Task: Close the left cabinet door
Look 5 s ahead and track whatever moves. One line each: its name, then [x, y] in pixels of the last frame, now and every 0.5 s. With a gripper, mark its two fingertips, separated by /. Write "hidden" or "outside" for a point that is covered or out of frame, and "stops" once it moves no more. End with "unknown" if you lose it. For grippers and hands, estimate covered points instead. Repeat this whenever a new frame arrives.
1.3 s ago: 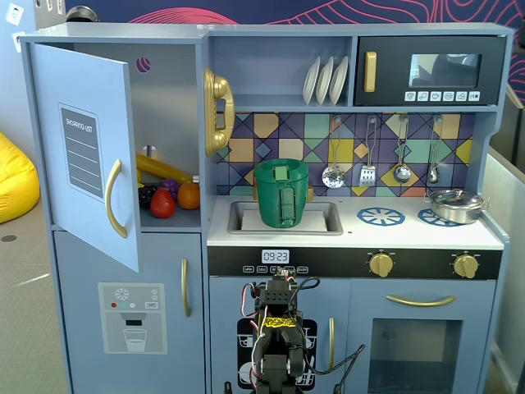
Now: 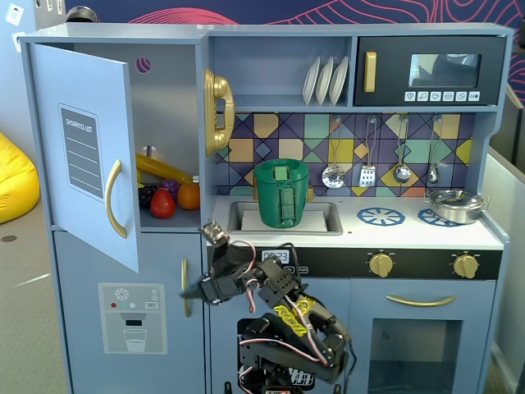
blue cabinet door with shopping list: [87, 149] [87, 149] [87, 149] [93, 148] [113, 140] [115, 138] stops
gripper: [193, 297]/[192, 297] [142, 249]/[142, 249] [104, 226]/[104, 227] [104, 206]/[104, 206] [152, 188]/[152, 188] [186, 186]/[185, 186] [180, 213]/[180, 213] [242, 268]/[241, 268] [287, 336]/[287, 336] [290, 367]/[290, 367] [290, 367]/[290, 367]

